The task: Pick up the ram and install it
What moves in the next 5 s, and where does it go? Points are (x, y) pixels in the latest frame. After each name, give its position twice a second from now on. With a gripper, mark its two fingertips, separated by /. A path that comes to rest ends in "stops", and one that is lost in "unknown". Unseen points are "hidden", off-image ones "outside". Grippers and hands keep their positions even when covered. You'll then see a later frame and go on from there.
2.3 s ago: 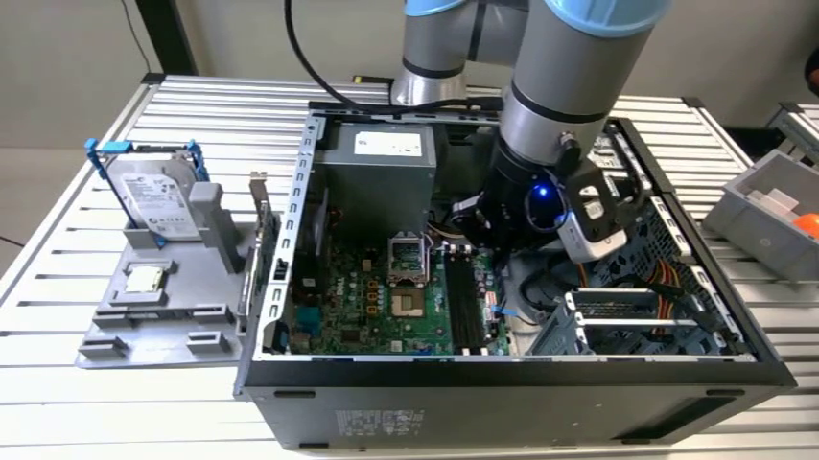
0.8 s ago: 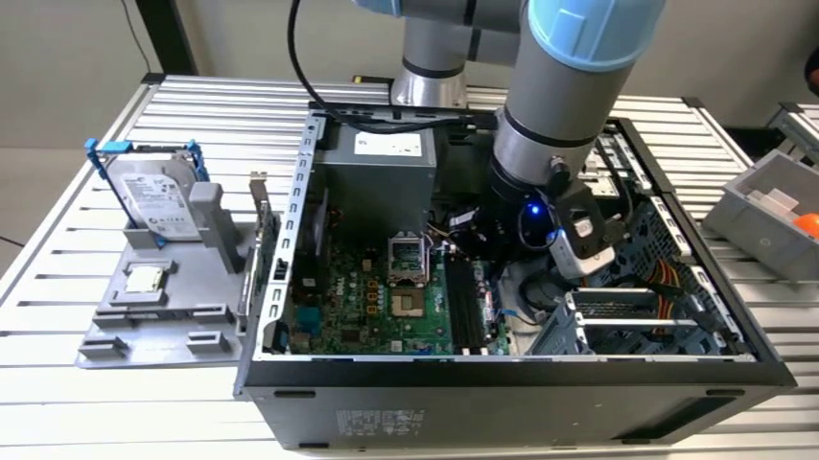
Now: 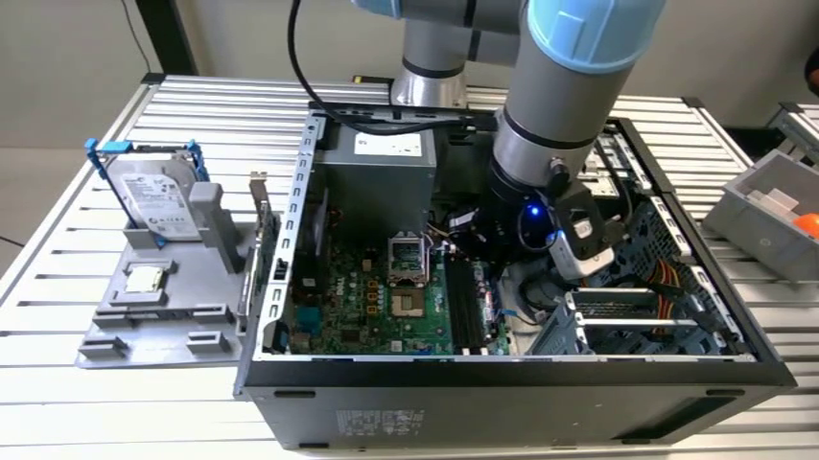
RAM stick: (494, 279) (493, 281) (492, 283) (491, 285) (488, 288) (487, 290) (486, 291) stops
gripper: (491, 275)/(491, 275) (492, 278)/(492, 278) (491, 280)/(491, 280) (490, 282)/(490, 282) (489, 286)/(489, 286) (486, 288)/(486, 288) (484, 290)/(484, 290) stops

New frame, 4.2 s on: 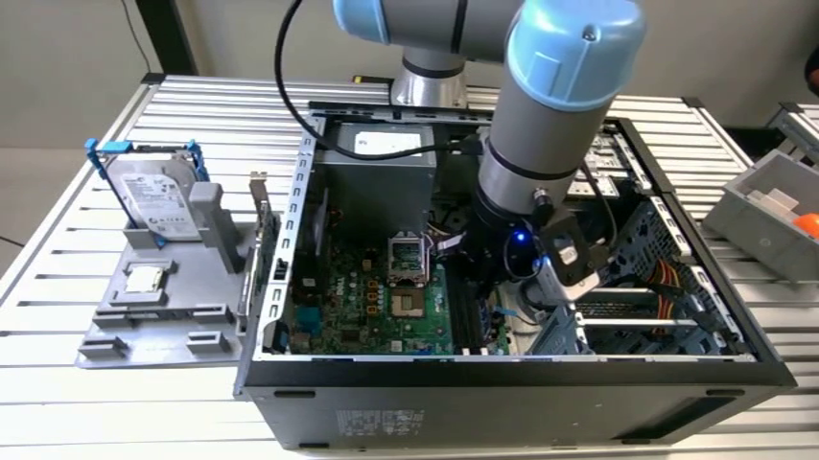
gripper: (481, 293)/(481, 293) (480, 293)/(480, 293) (480, 294)/(480, 294) (479, 294)/(479, 294) (479, 294)/(479, 294) (478, 295)/(478, 295) (478, 295)/(478, 295) (478, 295)/(478, 295) (478, 296)/(478, 296) (477, 297)/(477, 297) (514, 293)/(444, 292)

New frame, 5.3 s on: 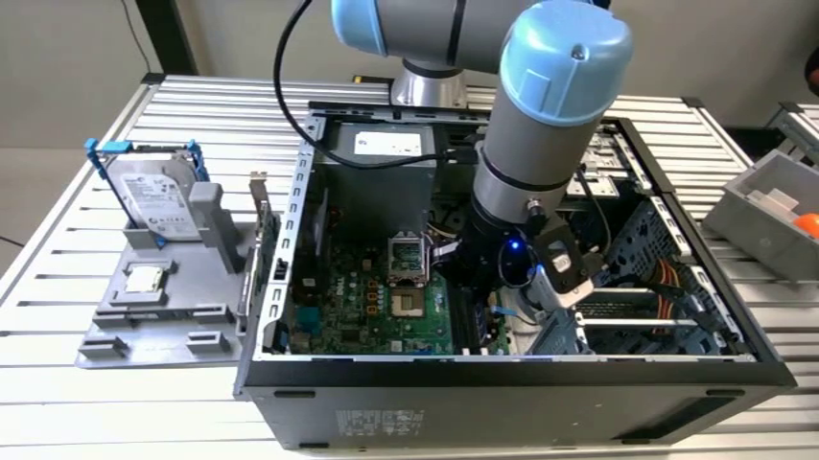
gripper: (514, 292)/(444, 292) (517, 285)/(446, 284) (521, 277)/(447, 277) (521, 276)/(447, 275) (482, 282)/(482, 282) stops

